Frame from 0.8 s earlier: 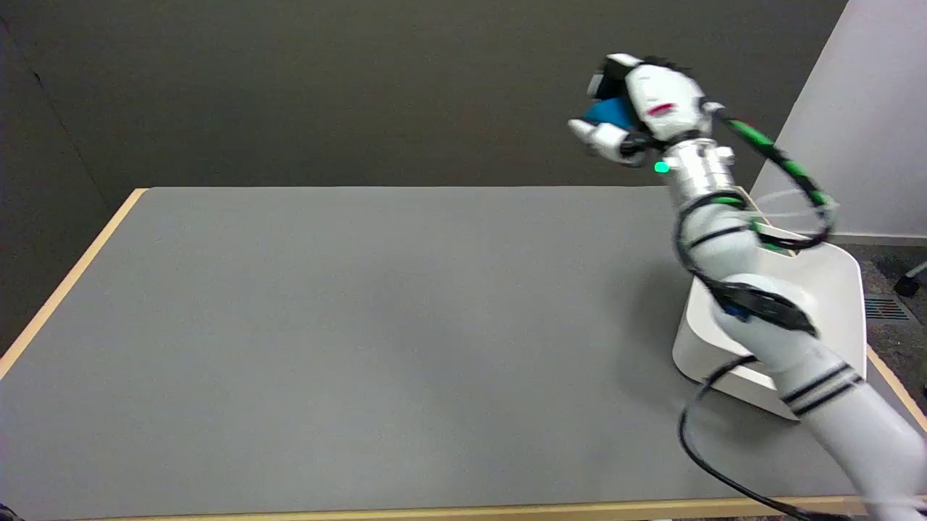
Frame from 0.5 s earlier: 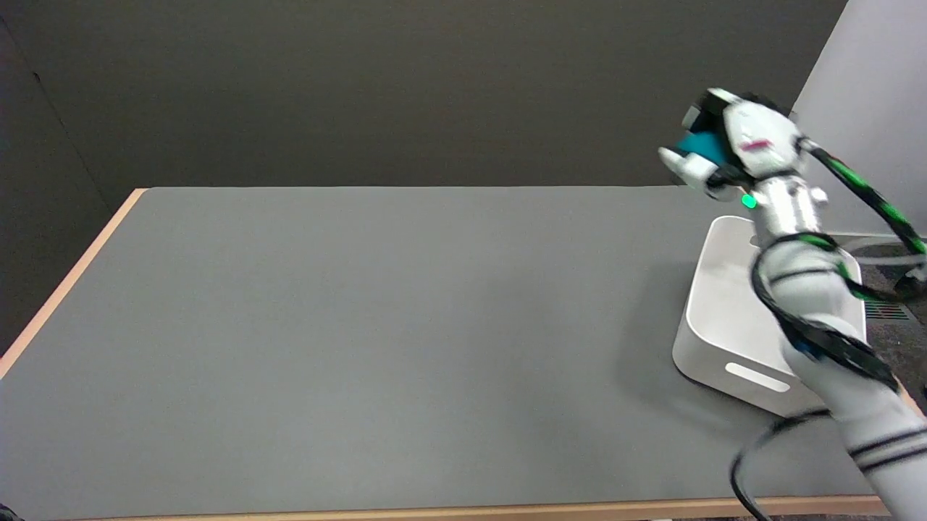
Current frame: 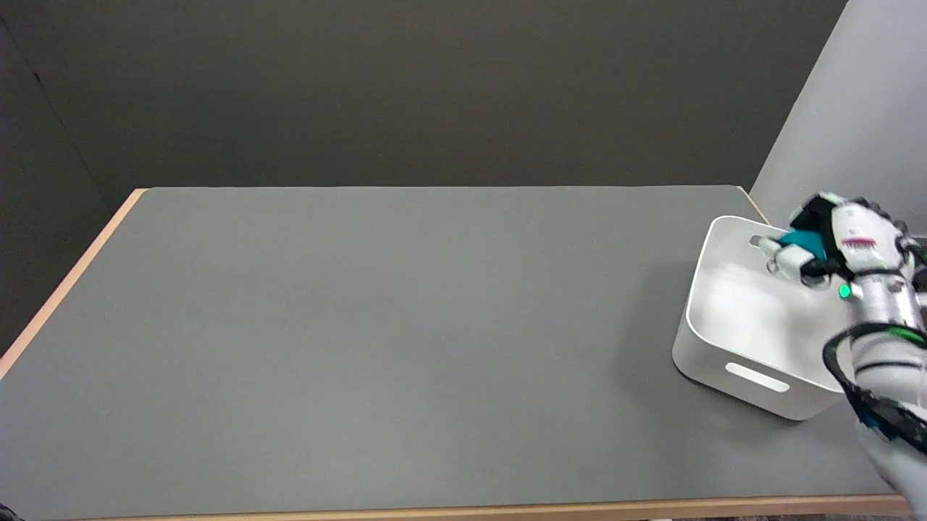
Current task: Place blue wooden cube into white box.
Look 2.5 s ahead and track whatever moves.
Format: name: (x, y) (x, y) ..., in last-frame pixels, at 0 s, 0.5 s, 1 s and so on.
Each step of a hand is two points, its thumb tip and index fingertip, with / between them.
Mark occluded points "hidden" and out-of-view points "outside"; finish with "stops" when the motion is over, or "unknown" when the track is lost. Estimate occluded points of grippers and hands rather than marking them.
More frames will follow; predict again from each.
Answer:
blue wooden cube: (804, 249) (752, 292) (710, 326) stops
white robot hand: (753, 240)/(791, 227) (723, 256)/(772, 226) (676, 265)/(730, 220) (567, 246)/(594, 194) (458, 227)/(458, 167) (392, 216)/(377, 151)

